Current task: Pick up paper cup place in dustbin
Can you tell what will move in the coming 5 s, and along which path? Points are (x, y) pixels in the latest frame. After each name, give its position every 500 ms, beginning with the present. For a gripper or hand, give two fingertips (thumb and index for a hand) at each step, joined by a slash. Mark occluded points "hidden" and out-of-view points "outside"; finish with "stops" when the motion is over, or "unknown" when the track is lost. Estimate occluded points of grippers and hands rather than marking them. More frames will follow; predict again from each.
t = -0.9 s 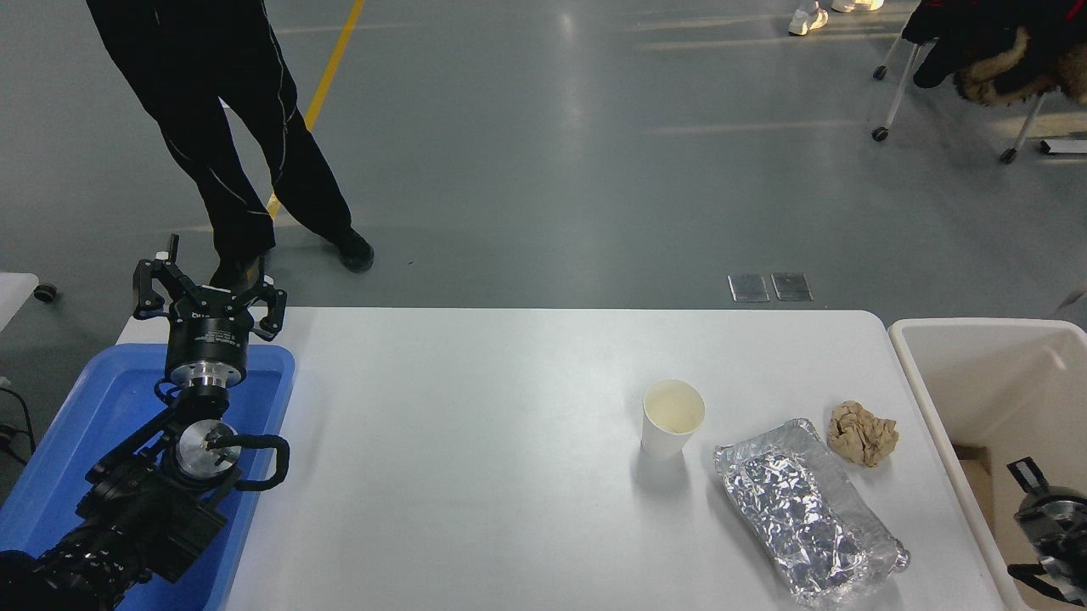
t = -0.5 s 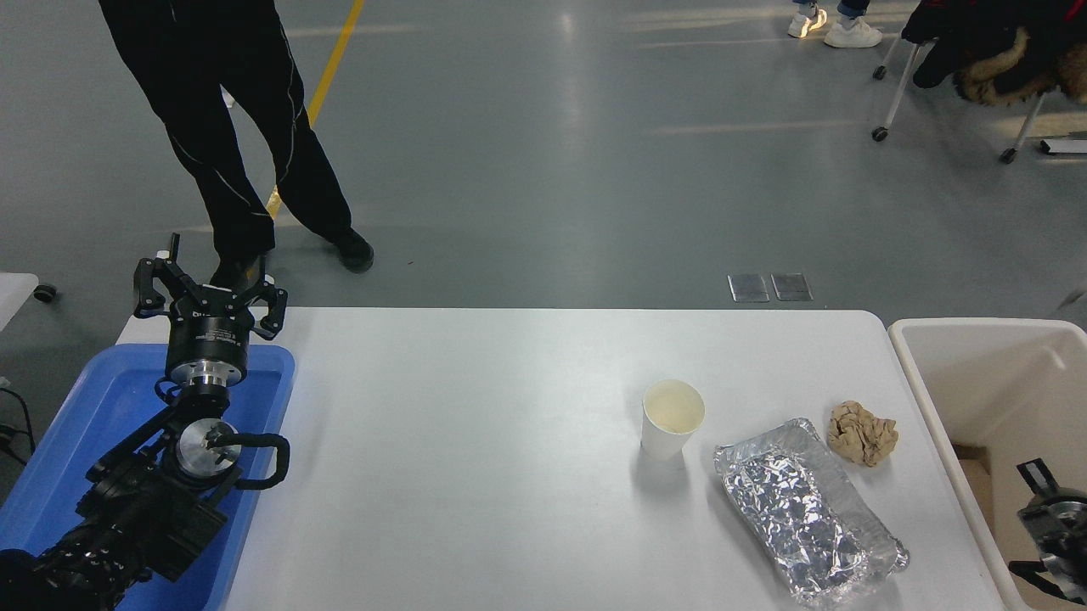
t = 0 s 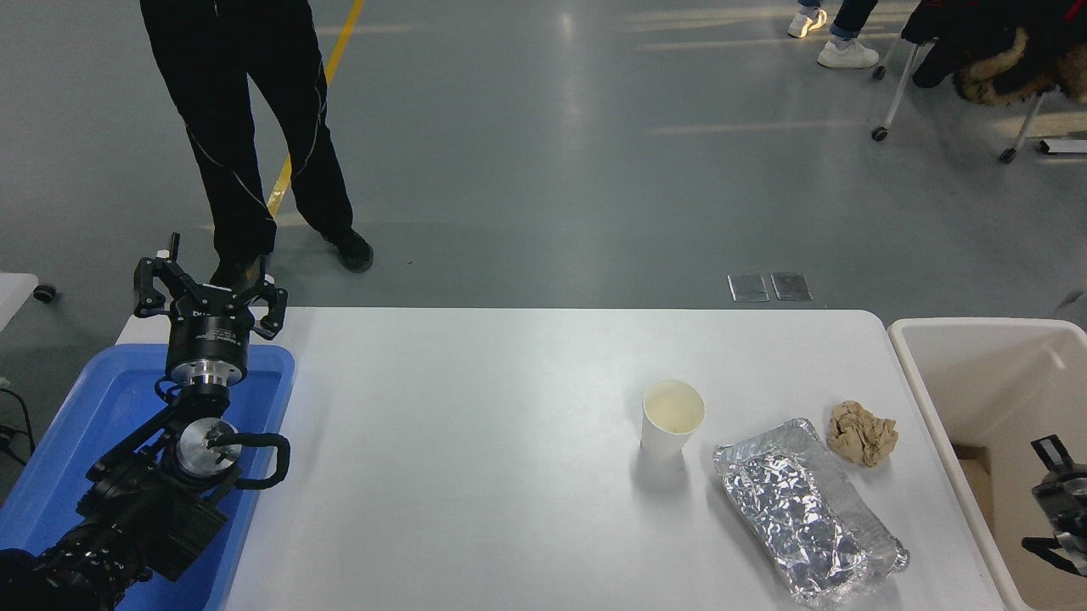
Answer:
white paper cup: (671, 419) (671, 419) (671, 419) (671, 419) (671, 419) (671, 419) (671, 419) (671, 419) (671, 419) (685, 388) (725, 322)
seated person's hand: outside outside outside outside outside outside outside outside (61, 187)/(51, 205) (81, 186)/(71, 204) (96, 187)/(86, 206)
robot's right gripper: (1065, 467)/(1080, 489) (1021, 370)/(1073, 429) (869, 257)/(943, 294) (770, 245)/(866, 260) (768, 291)/(865, 299) (762, 376)/(840, 387) (709, 396)/(779, 410) (687, 404)/(753, 418) (701, 422)/(701, 422) (704, 390)/(704, 390) (757, 325)/(757, 325)

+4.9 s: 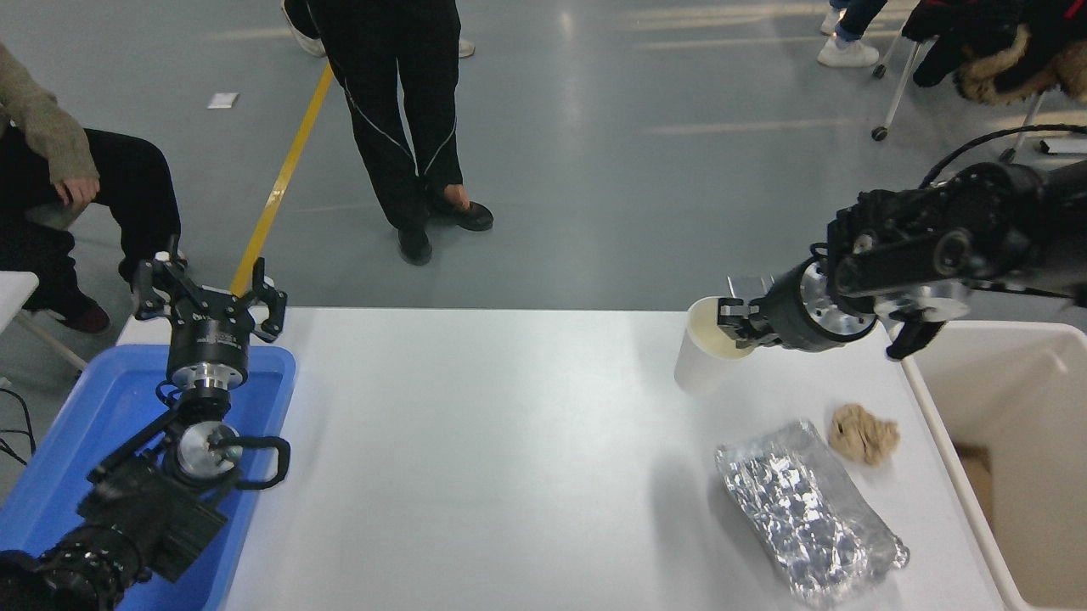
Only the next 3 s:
white paper cup: (713, 345) (774, 229) (873, 254) (985, 305) (1034, 414) (1015, 488) hidden
seated person's hand: (97, 185)/(87, 204) (93, 197)/(82, 215) (54, 180)/(60, 196) (7, 131)/(7, 151) (3, 131)/(3, 149) (29, 166)/(37, 181) (31, 165)/(36, 179)
robot's right gripper: (741, 344)/(741, 344) (820, 232)/(820, 232) (933, 255)/(933, 255) (1050, 337)/(1050, 337) (1076, 446)/(1076, 446) (1052, 461)/outside (1017, 401)/(1081, 453)

